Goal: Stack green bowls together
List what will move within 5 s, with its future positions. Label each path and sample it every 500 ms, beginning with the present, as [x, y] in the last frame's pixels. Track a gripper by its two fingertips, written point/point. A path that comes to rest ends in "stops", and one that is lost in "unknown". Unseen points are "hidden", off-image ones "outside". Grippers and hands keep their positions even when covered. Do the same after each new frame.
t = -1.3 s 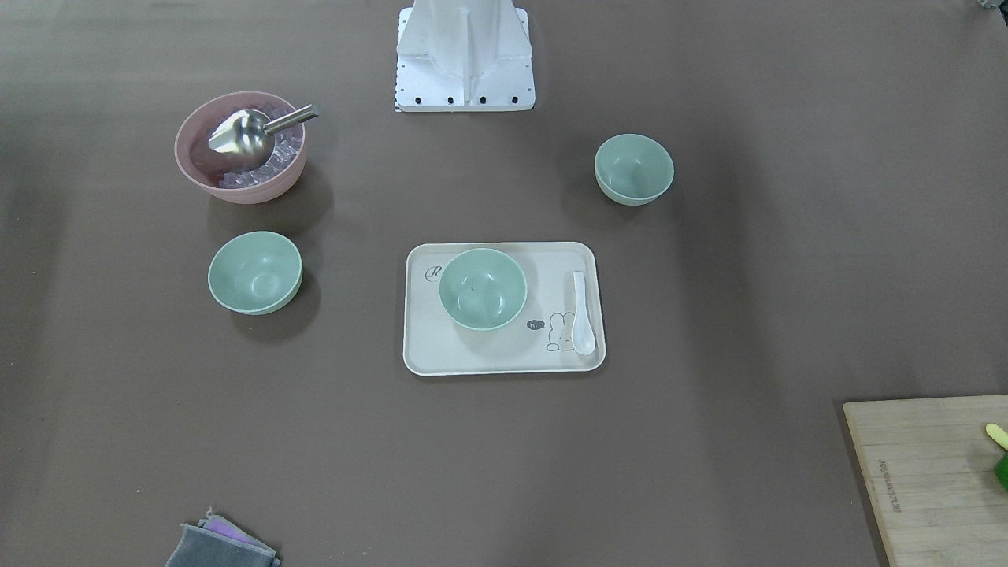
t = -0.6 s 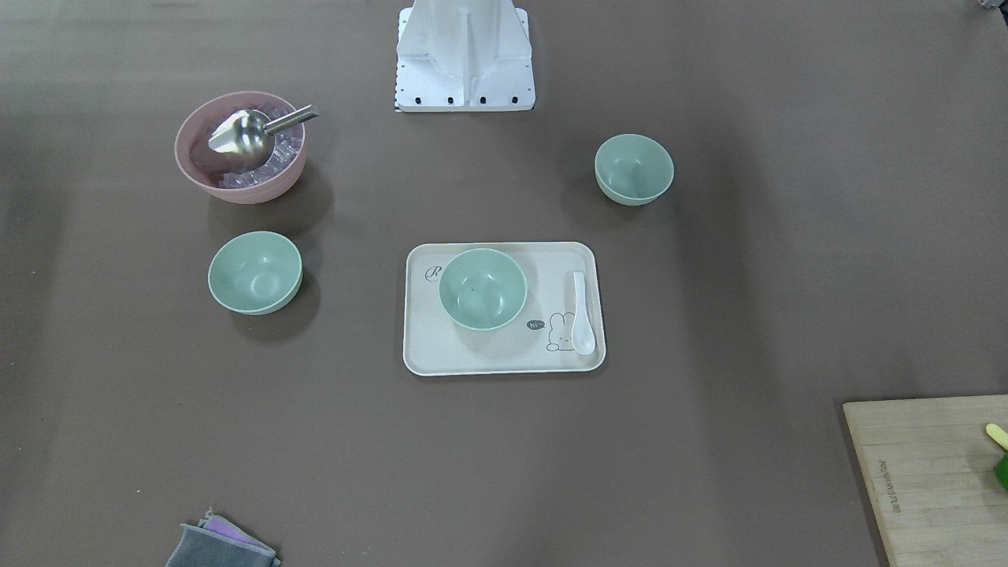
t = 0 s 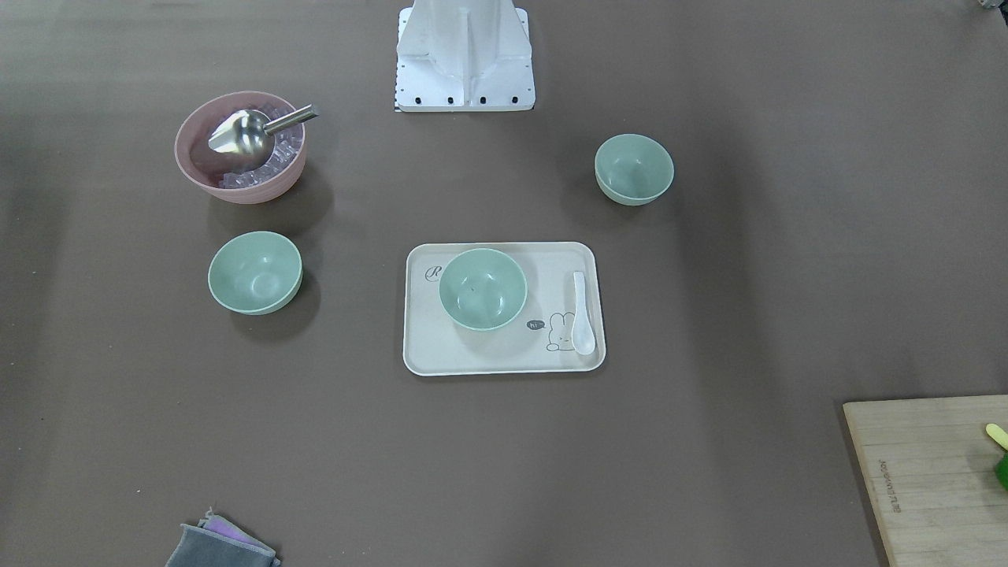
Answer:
robot's left gripper: outside outside outside [935, 260]/[882, 267] [807, 273]/[754, 268] [747, 262]/[692, 250] [757, 235]/[704, 225] [708, 199]/[659, 194] [690, 187]/[643, 182] [676, 184]/[653, 182] [684, 176]/[682, 175]
robot's right gripper: outside outside outside outside outside outside outside outside [81, 266]/[10, 275] [156, 270]/[88, 277] [173, 270]/[106, 276]

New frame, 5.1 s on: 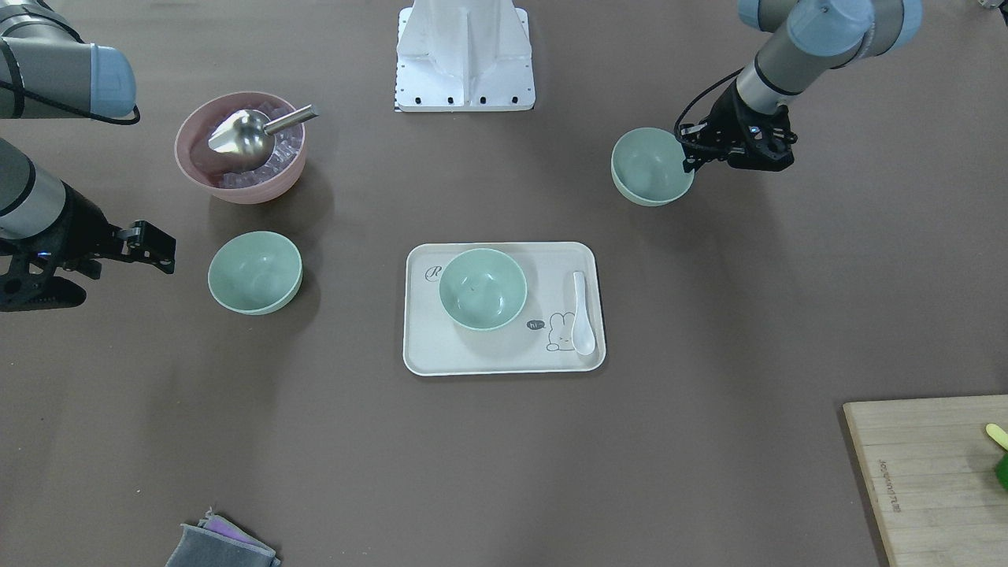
green bowl: [652, 167] [625, 178] [597, 189] [579, 197] [573, 200] [566, 203] [553, 216] [534, 234] [517, 239] [505, 239] [492, 247]
robot's left gripper: [688, 171]/[686, 171] [676, 179]/[674, 179] [638, 190]/[636, 190] [613, 199]/[611, 199] [608, 202]/[605, 203] [607, 203]/[605, 203] [603, 206]/[600, 206] [580, 230]/[578, 230] [561, 236]/[559, 237] [546, 232]/[544, 233] [537, 240]/[535, 240]
robot's right gripper: [175, 269]/[108, 275] [201, 278]/[135, 287] [242, 273]/[180, 286] [247, 275]/[191, 287] [241, 277]/[208, 285] [222, 281]/[219, 281] [218, 277]/[215, 278] [226, 280]/[224, 281] [220, 286]/[218, 287] stops

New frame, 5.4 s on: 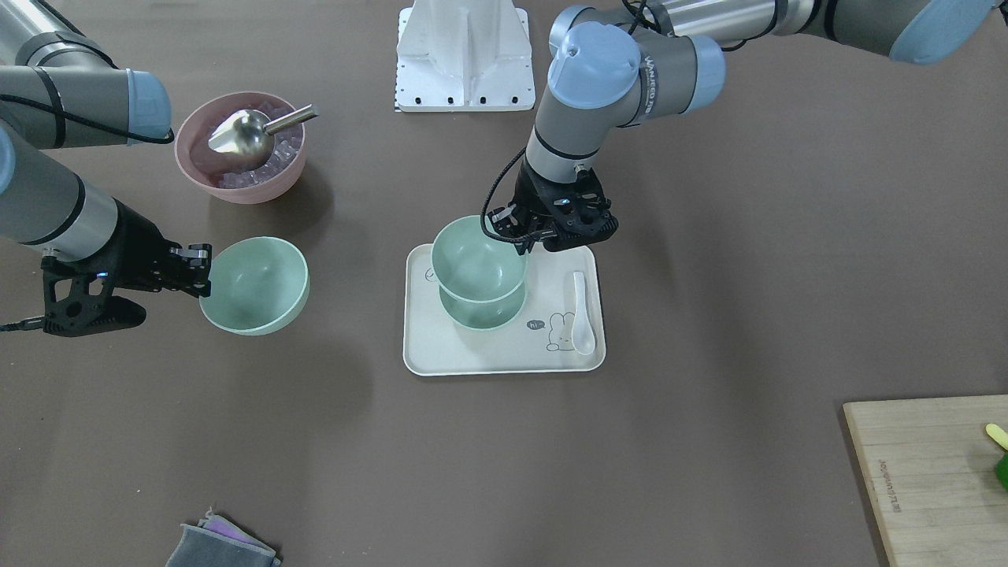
green bowl: [479, 260] [480, 265] [481, 270] [482, 275] stops
robot's left gripper: [523, 250]/[521, 251] [524, 254]/[521, 255] [526, 260]/[523, 260] [526, 263]/[524, 263] [525, 266]/[523, 266] [525, 274]/[523, 274] stops

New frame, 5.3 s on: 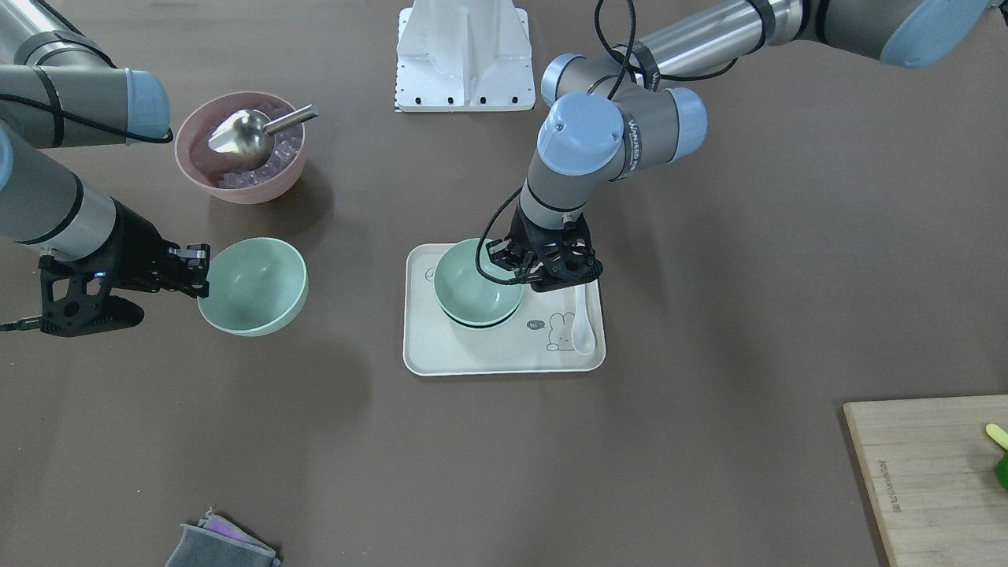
green bowl: [252, 287] [252, 287] [252, 287] [251, 287] [251, 287] [252, 285] [272, 281] [337, 273] [398, 268] [451, 269] [466, 272]
robot's left gripper: [520, 274]/[518, 274] [520, 276]/[518, 276] [520, 276]/[518, 276] [518, 278]/[515, 279] [518, 279]/[516, 279] [532, 275]/[497, 281] [562, 266]/[509, 272] [651, 268]/[596, 271] [757, 257]/[701, 257] [778, 252]/[721, 251] [779, 253]/[722, 252]
robot's right gripper: [210, 292]/[207, 293] [210, 292]/[207, 293] [210, 292]/[207, 293] [209, 292]/[207, 293] [209, 292]/[206, 292] [209, 292]/[206, 293] [216, 289]/[213, 289] [267, 280]/[264, 280] [358, 266]/[355, 266] [406, 269]/[404, 269] [427, 269]/[424, 270]

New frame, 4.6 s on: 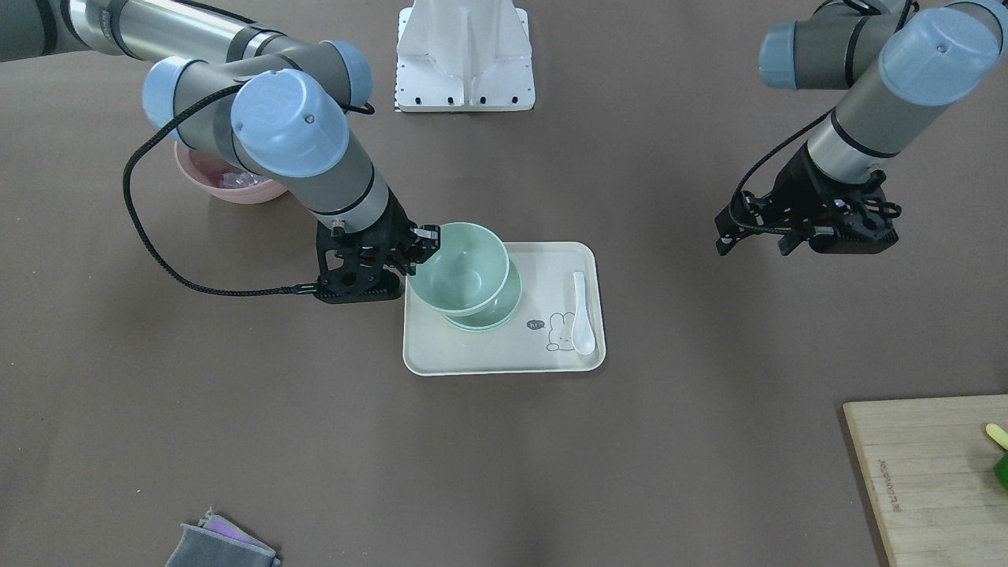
green bowl: [458, 269] [467, 273] [476, 276] stops
robot's right gripper: [411, 269]/[409, 269] [427, 270]/[424, 270] [432, 273]/[429, 273] stops

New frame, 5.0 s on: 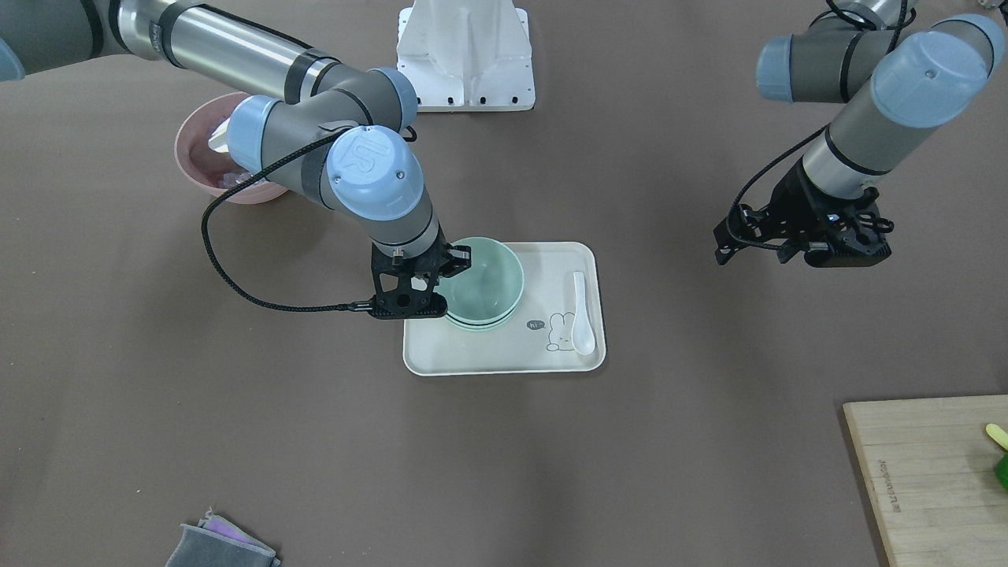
robot's left gripper: [777, 260]/[720, 260] [777, 260]/[720, 260] [776, 260]/[720, 260] [776, 260]/[719, 261] [781, 260]/[724, 260] [846, 265]/[786, 264] [973, 276]/[906, 275] outside outside outside outside
robot's right gripper: [435, 278]/[432, 278] [433, 280]/[430, 280] [433, 280]/[430, 280] [447, 276]/[421, 278] [451, 263]/[388, 268] [325, 226]/[252, 236] [103, 256]/[15, 276] outside outside outside outside

